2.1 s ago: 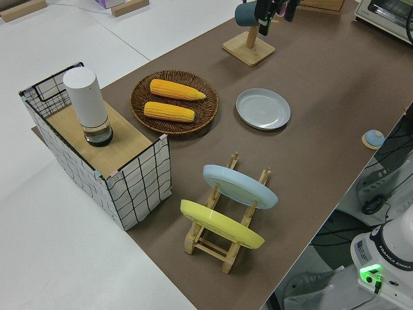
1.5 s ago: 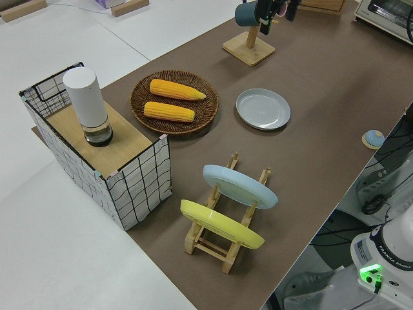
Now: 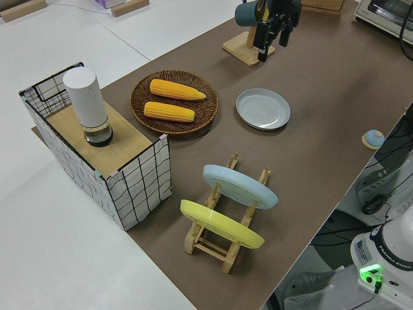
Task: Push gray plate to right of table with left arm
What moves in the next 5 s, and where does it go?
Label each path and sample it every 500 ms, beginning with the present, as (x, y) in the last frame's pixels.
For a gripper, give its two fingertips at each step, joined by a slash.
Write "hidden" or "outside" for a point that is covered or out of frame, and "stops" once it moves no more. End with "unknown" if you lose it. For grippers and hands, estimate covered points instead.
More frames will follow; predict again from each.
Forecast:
black robot gripper: (263, 61)/(283, 46) (258, 75)/(277, 60) (252, 89)/(271, 74) (249, 102)/(267, 87) (247, 114)/(264, 99) (245, 124)/(262, 109) (244, 127)/(261, 113) (243, 131)/(260, 116) (244, 130)/(256, 119) (248, 126)/(251, 123) (249, 125)/(251, 123)

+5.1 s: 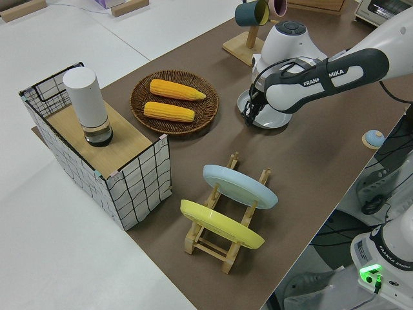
gray plate: (265, 108) (276, 100) (287, 93) (299, 87) (311, 80) (323, 73) (335, 66) stops
black robot gripper: (249, 125)/(252, 123) (262, 117)/(265, 115) (275, 109)/(278, 107) (288, 101)/(290, 99) (301, 94)/(304, 92) (314, 87)/(317, 85) (328, 79)/(330, 77) (327, 82)/(334, 75) (324, 84)/(336, 72) (312, 81)/(326, 69) (299, 79)/(314, 65)

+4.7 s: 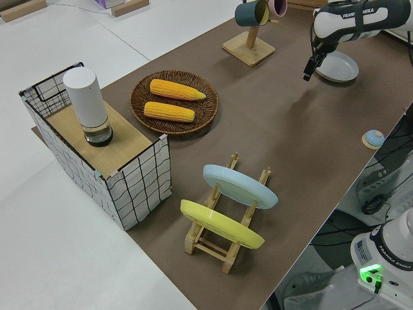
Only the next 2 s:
black robot gripper: (307, 80)/(321, 67) (292, 77)/(308, 64) (278, 75)/(296, 61) (272, 68)/(293, 55) (267, 61)/(289, 49)

